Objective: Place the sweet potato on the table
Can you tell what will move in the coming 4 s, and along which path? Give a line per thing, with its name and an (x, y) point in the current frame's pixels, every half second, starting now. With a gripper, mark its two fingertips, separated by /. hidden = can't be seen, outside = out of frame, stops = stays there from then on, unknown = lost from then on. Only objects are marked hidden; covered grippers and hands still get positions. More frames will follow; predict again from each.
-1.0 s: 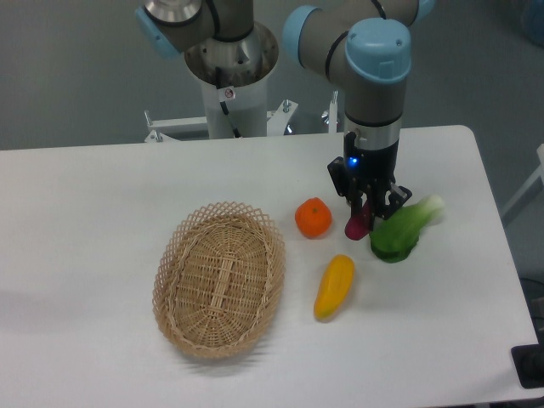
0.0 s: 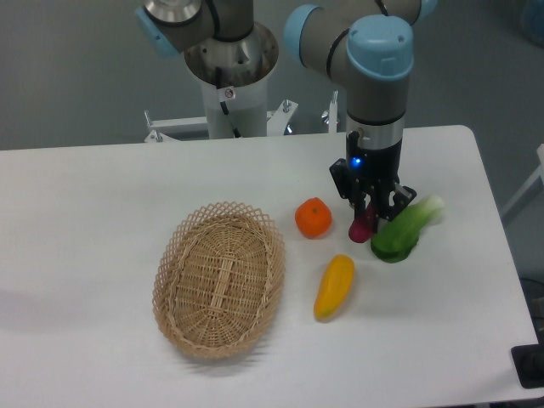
purple sweet potato: (368, 218) (374, 246) (387, 286) (388, 303) (385, 312) (384, 320) (379, 316) stops
gripper: (376, 228)/(362, 221) (373, 246)/(359, 239) (393, 292)/(379, 285) (399, 319)/(385, 312) (391, 322)/(379, 313) (398, 330)/(373, 310) (419, 327)/(372, 307) (454, 289)/(399, 276) (486, 206)/(432, 186)

